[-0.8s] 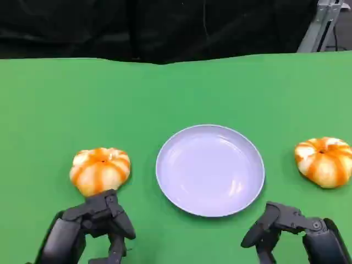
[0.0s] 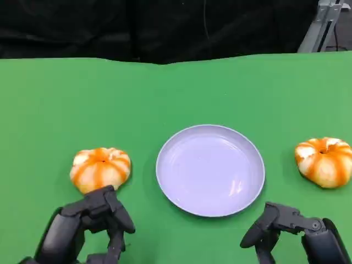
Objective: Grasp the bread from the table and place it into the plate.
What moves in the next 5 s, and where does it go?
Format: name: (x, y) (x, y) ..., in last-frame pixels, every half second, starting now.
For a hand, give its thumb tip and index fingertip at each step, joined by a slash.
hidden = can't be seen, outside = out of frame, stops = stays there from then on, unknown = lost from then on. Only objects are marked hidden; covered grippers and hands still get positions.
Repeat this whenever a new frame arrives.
orange striped bread bun: (101, 172) (101, 172) (101, 170) (103, 167) (121, 161) (164, 149) (207, 137) (207, 171) (202, 185) stops
left robot hand: (124, 249)/(134, 232) (118, 228)/(126, 177) (114, 209)/(121, 146) (113, 192)/(120, 149) (128, 178)/(137, 148) (164, 168)/(179, 139) (201, 158)/(221, 131) (204, 175)/(228, 133) (197, 175)/(213, 117) (168, 194)/(182, 136) (136, 231)/(150, 204)

